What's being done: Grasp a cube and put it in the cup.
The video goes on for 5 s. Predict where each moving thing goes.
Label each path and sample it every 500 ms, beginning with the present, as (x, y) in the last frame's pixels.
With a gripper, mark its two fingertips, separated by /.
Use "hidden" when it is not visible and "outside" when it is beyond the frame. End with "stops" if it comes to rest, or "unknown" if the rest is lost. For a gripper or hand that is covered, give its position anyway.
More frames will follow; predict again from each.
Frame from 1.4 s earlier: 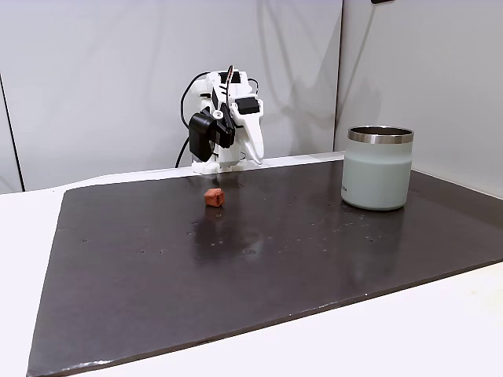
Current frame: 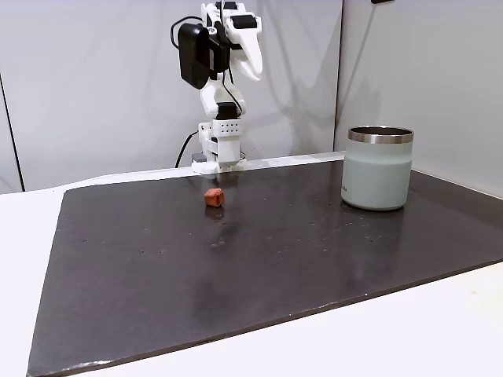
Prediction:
small red cube: (214, 197) (214, 197) (214, 197) (214, 197) (214, 197) (214, 197) (214, 197) (214, 197) (214, 198) (215, 198) (219, 181)
white robot gripper: (259, 79)/(255, 79) (246, 96)/(244, 95) (233, 114)/(232, 111) (219, 131)/(223, 133) (206, 148)/(215, 155) (205, 162)/(215, 164) (206, 177)/(216, 174) (206, 191)/(215, 185) (207, 200)/(215, 192) (208, 208)/(215, 198) (214, 191)/(220, 183)

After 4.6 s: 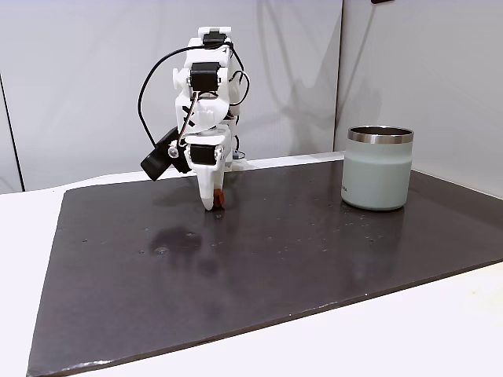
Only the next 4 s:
small red cube: (215, 198) (221, 177) (227, 155) (233, 120) (258, 100) (311, 89) (343, 90) hidden hidden
white robot gripper: (208, 210)/(215, 200) (215, 187)/(221, 178) (223, 164)/(227, 157) (230, 128)/(233, 123) (258, 104)/(256, 102) (317, 91)/(305, 93) (360, 94)/(343, 98) (383, 101)/(359, 109) (397, 105)/(369, 115)

